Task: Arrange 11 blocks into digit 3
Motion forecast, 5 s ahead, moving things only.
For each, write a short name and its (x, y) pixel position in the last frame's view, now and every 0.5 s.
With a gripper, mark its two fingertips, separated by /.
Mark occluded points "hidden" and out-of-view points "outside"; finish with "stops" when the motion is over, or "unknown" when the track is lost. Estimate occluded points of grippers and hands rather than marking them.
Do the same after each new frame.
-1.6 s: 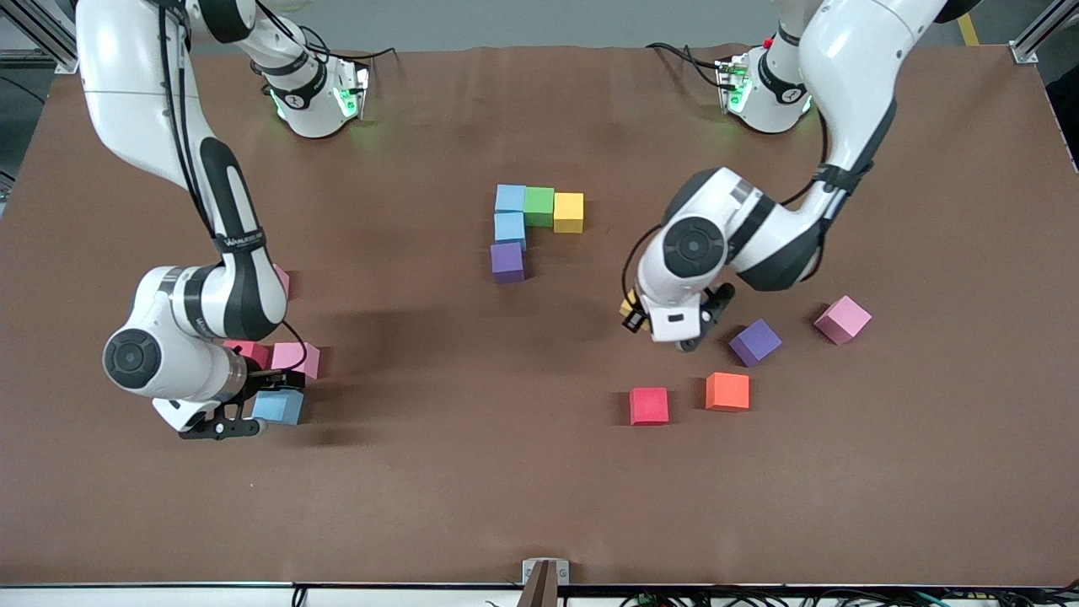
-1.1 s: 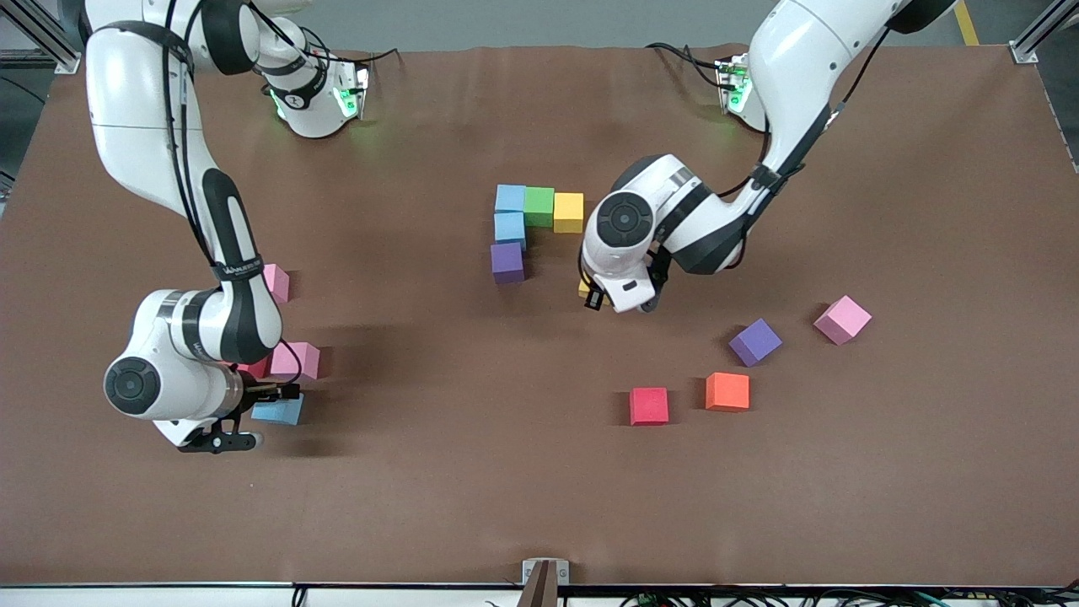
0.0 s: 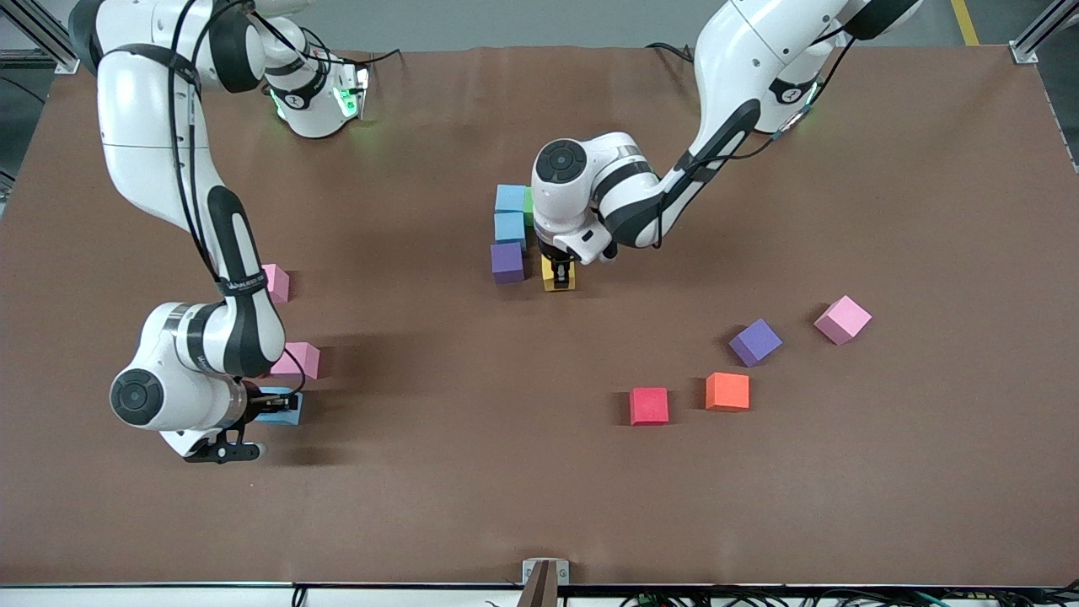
light blue block: (278, 406) (333, 391) (388, 376) (431, 364) (434, 363) (437, 363) (438, 363) (440, 362) (443, 360) (456, 353) (491, 326)
robot's left gripper: (560, 282)/(558, 259) (551, 277)/(551, 254) (548, 280)/(549, 258) (541, 276)/(543, 254) (540, 275)/(542, 253) (541, 275)/(541, 253) (540, 277)/(541, 252) (537, 280)/(539, 243) (539, 263)/(543, 225) (589, 286)/(591, 244) (657, 350)/(665, 303)
robot's right gripper: (264, 407)/(290, 406) (304, 407)/(330, 402) (366, 383)/(393, 377) (423, 356)/(449, 351) (426, 357)/(452, 352) (424, 358)/(450, 354) (424, 358)/(450, 354) (425, 358)/(450, 353) (428, 358)/(453, 353) (442, 351)/(466, 346) (476, 324)/(501, 321)

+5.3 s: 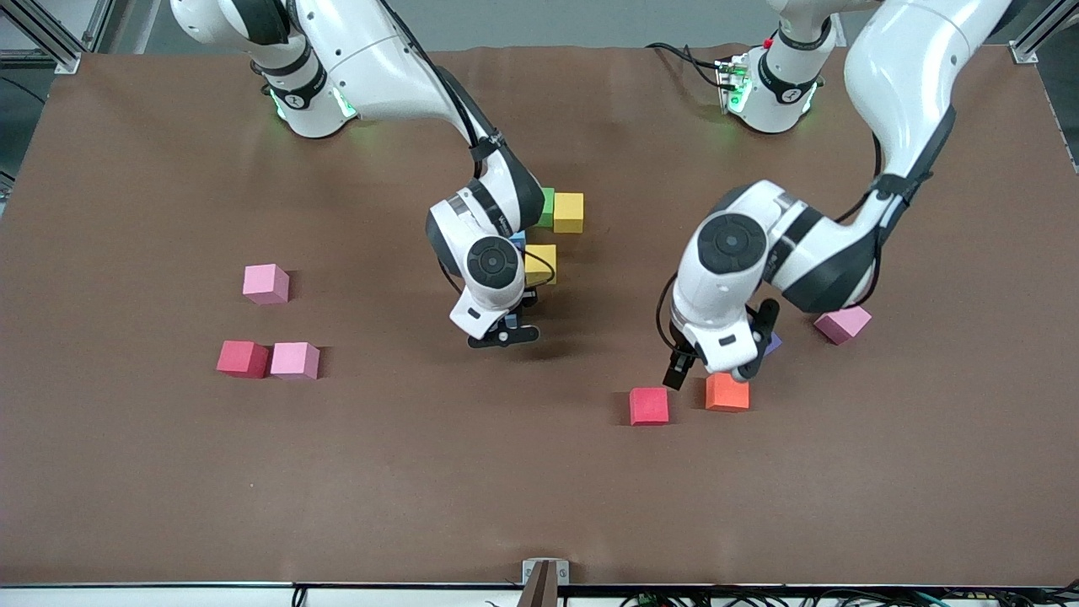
red block: (649, 405) (649, 405) (649, 405) (649, 405) (649, 406) (651, 409) (665, 414) (644, 369) (620, 319) (605, 291) (590, 277)
robot's left gripper: (674, 379)/(693, 334) (661, 394)/(703, 370) (640, 409)/(685, 400) (622, 405)/(666, 399) (629, 409)/(671, 403) (633, 412)/(667, 403) (654, 420)/(676, 407) (637, 394)/(651, 370) (617, 343)/(619, 316) (604, 302)/(601, 278) (586, 288)/(585, 264)
robot's right gripper: (489, 309)/(513, 306) (494, 307)/(517, 304) (495, 303)/(519, 299) (497, 300)/(520, 296) (496, 298)/(520, 294) (496, 298)/(520, 294) (496, 296)/(520, 293) (489, 298)/(532, 293) (430, 304)/(481, 301) (320, 335)/(370, 329) (261, 357)/(311, 353)

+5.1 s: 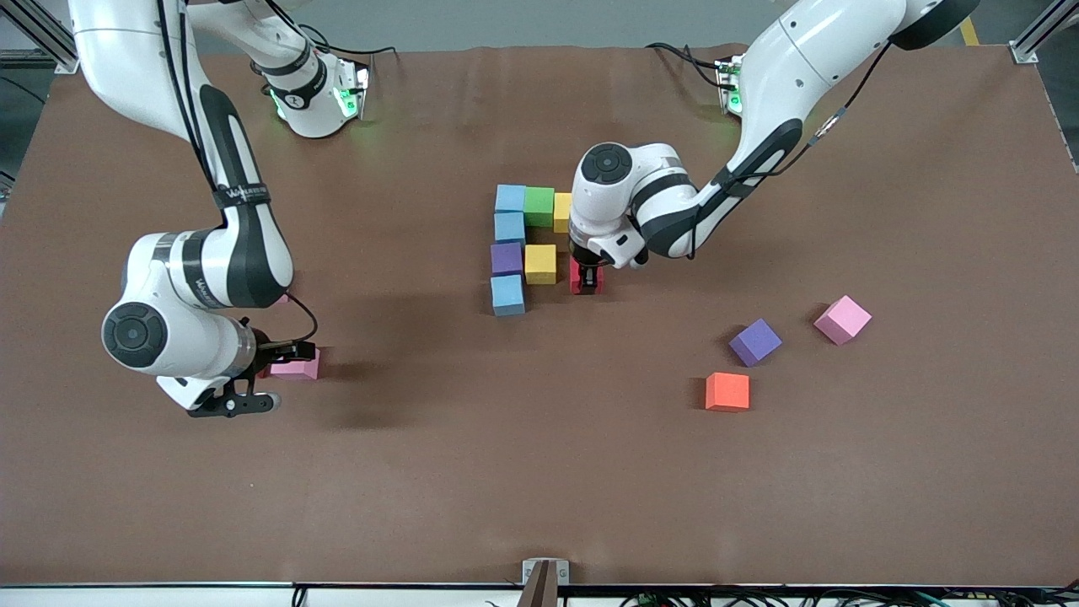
pink block: (295, 359) (295, 359) (295, 359) (296, 361) (311, 369) (334, 377) (392, 369) (450, 361) (487, 352) (495, 343) (503, 334)
robot's left gripper: (584, 288)/(583, 264) (581, 287)/(581, 264) (575, 281)/(575, 258) (574, 280)/(573, 257) (572, 279)/(572, 256) (568, 278)/(568, 255) (567, 277)/(567, 254) (567, 282)/(567, 248) (572, 283)/(571, 245) (591, 283)/(589, 241) (633, 301)/(623, 251)
robot's right gripper: (256, 361)/(306, 356) (252, 361)/(300, 357) (263, 359)/(309, 355) (268, 358)/(312, 355) (282, 358)/(310, 355) (318, 373)/(345, 367) (402, 364)/(430, 360) (456, 360)/(483, 358) (479, 350)/(506, 348) (491, 339)/(517, 336) (492, 328)/(518, 325)

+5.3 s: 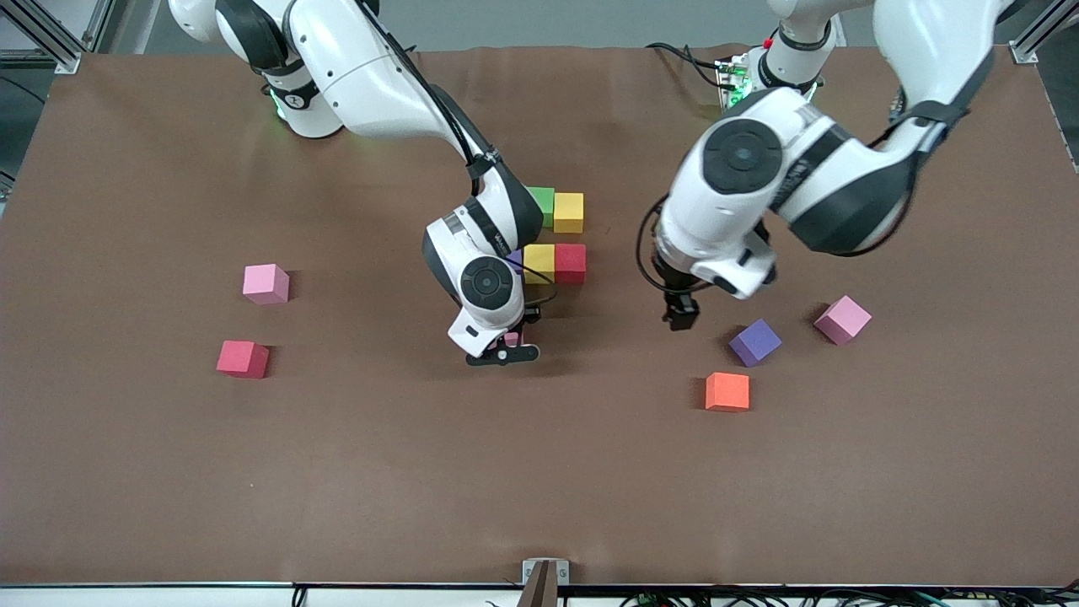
orange block: (727, 391) (727, 391) (727, 391) (727, 391) (727, 391) (727, 391) (723, 393) (695, 385) (659, 373) (610, 352) (564, 332)
robot's left gripper: (668, 318)/(657, 263) (757, 365)/(757, 313) (762, 393)/(787, 348) (731, 401)/(769, 370) (713, 404)/(759, 395) (713, 402)/(759, 405) (708, 398)/(752, 402) (703, 403)/(734, 403) (650, 392)/(675, 382) (593, 364)/(611, 346) (572, 348)/(579, 323)
robot's right gripper: (493, 324)/(519, 322) (494, 322)/(520, 319) (497, 319)/(523, 316) (491, 319)/(529, 315) (484, 318)/(529, 314) (402, 271)/(458, 271) (249, 227)/(309, 224) (123, 223)/(183, 221) (75, 223)/(141, 221) (33, 218)/(102, 217) (32, 218)/(102, 218)

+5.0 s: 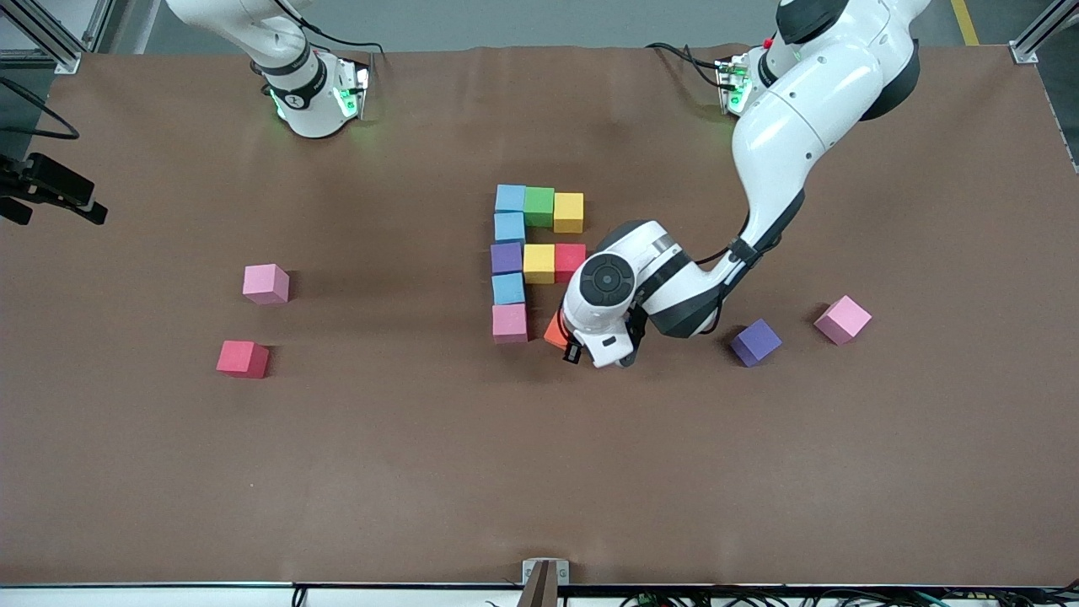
orange block: (565, 332) (557, 333) (549, 333) (544, 333) (543, 330) stops
robot's left gripper: (572, 348)/(580, 324) (563, 350)/(560, 325) (562, 350)/(556, 325) (556, 344)/(551, 320) (556, 343)/(552, 319) (558, 342)/(554, 317) (558, 340)/(554, 316) (557, 337)/(553, 313) (557, 337)/(553, 312) (561, 343)/(554, 302) (552, 330)/(546, 286)

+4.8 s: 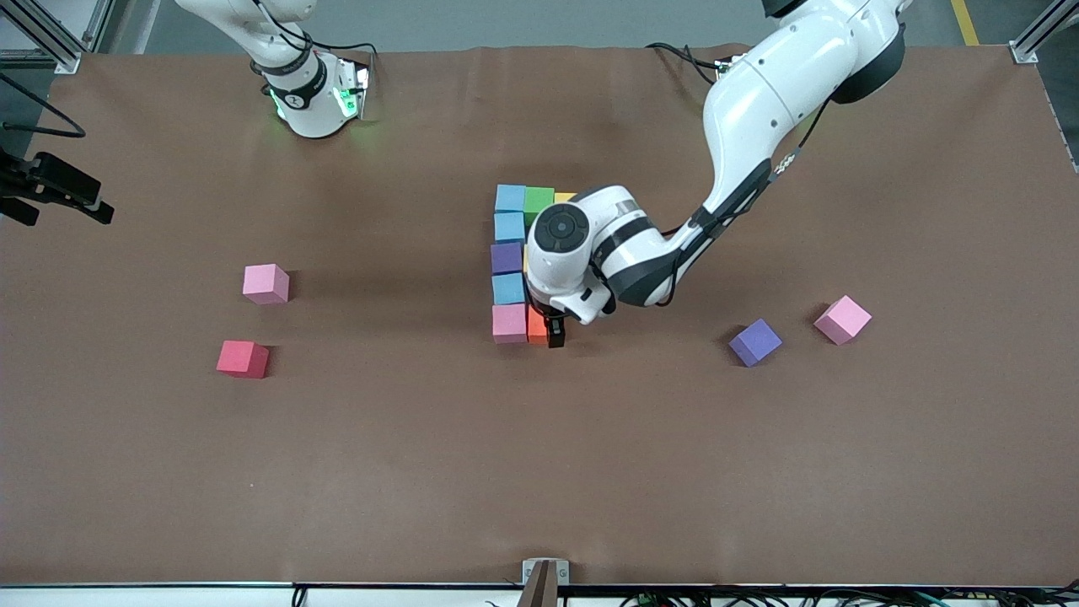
purple block: (755, 342) (755, 342) (755, 342) (755, 342) (755, 342) (755, 342) (755, 342) (757, 341) (760, 346) (734, 346) (683, 349)
robot's left gripper: (552, 337)/(546, 294) (601, 335)/(598, 286) (692, 348)/(703, 298) (778, 345)/(800, 303) (780, 351)/(810, 319) (749, 354)/(781, 325) (752, 355)/(784, 326) (750, 356)/(776, 333) (755, 359)/(773, 341) (734, 360)/(749, 340) (682, 365)/(695, 342)

